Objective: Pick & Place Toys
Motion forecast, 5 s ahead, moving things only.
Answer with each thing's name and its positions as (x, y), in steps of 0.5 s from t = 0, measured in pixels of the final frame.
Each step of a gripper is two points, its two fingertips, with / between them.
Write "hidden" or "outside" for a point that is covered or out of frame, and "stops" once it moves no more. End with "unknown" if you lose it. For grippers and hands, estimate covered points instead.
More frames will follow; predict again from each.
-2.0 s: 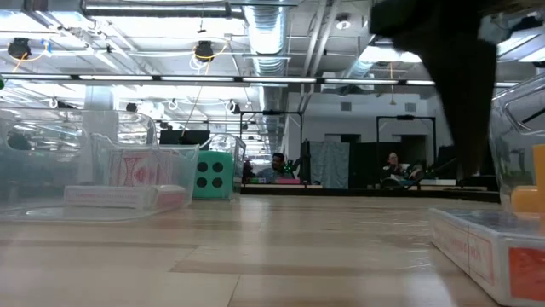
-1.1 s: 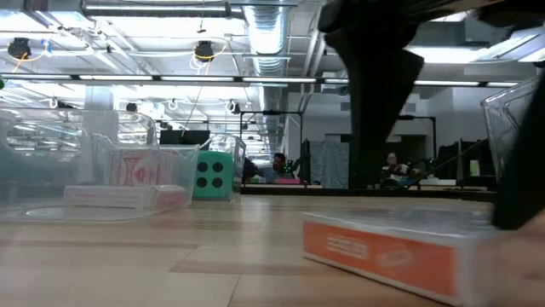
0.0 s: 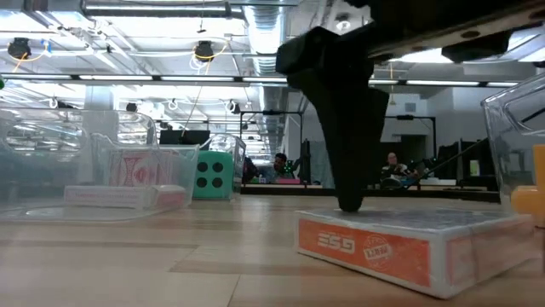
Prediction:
orange and white playing card box: (416, 246) (418, 247) (418, 247) (443, 216) (392, 0) hidden (310, 0) (294, 0) (243, 15) (159, 44) (132, 81)
robot's left gripper: outside outside outside outside outside outside outside outside (257, 27)/(260, 22) (171, 48)/(169, 43) (142, 88)/(137, 84)
robot's right gripper: (543, 243)/(356, 196) (519, 284)/(354, 223) outside/(362, 243) (501, 237)/(381, 202) outside outside outside outside outside outside outside

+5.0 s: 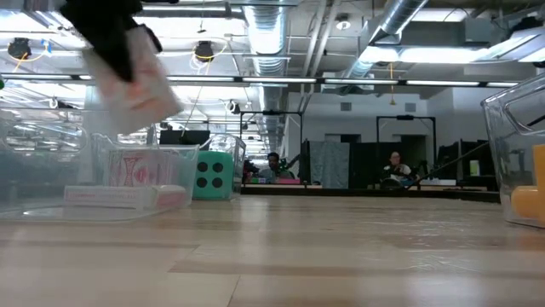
orange and white playing card box: (132, 81) (60, 98) (55, 130) (48, 148) (55, 157) (58, 179) (59, 189) stops
robot's left gripper: (142, 88)/(137, 84) (72, 107)/(61, 104) (63, 135)/(53, 134) (56, 152)/(45, 151) (70, 154)/(35, 150) (103, 138)/(71, 134) (174, 46)/(166, 32) outside (184, 33)/(184, 33) (153, 58)/(153, 58) (139, 57)/(139, 57)

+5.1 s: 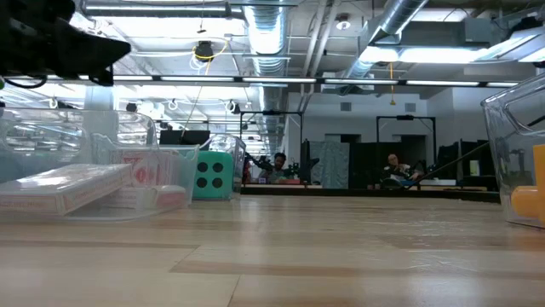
robot's left gripper: (131, 49)/(131, 49) (141, 65)/(141, 65) (147, 84)/(147, 83) (148, 101)/(148, 101) (148, 109)/(148, 109) stops
robot's right gripper: outside outside outside outside outside (288, 29)/(288, 29) (369, 69)/(369, 69) (394, 88)/(394, 88) (414, 105)/(414, 105) (434, 105)/(434, 105) (435, 78)/(435, 78)

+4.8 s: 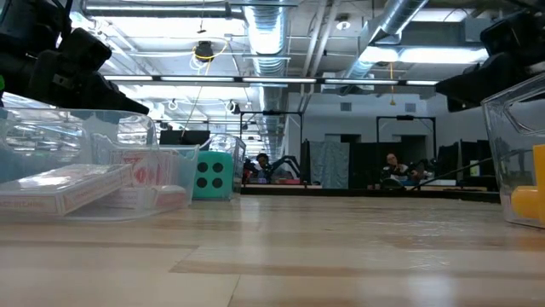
robot's left gripper: (148, 113)/(148, 113) (148, 113)/(148, 113) (148, 108)/(147, 108) (143, 64)/(143, 64) (143, 58)/(143, 58) (144, 58)/(143, 58) (144, 58)/(144, 58) (149, 65)/(149, 65) (148, 64)/(148, 64) (141, 55)/(141, 55) (143, 59)/(142, 59)

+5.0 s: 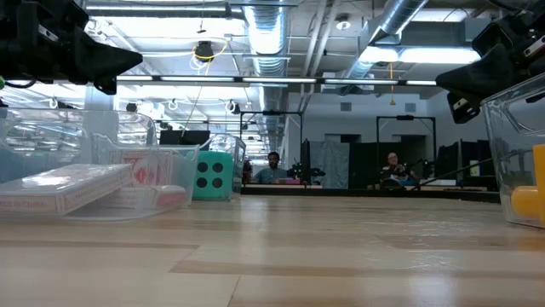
robot's left gripper: (143, 59)/(142, 59) (145, 74)/(145, 74) (145, 74)/(145, 74) (141, 51)/(141, 51) stops

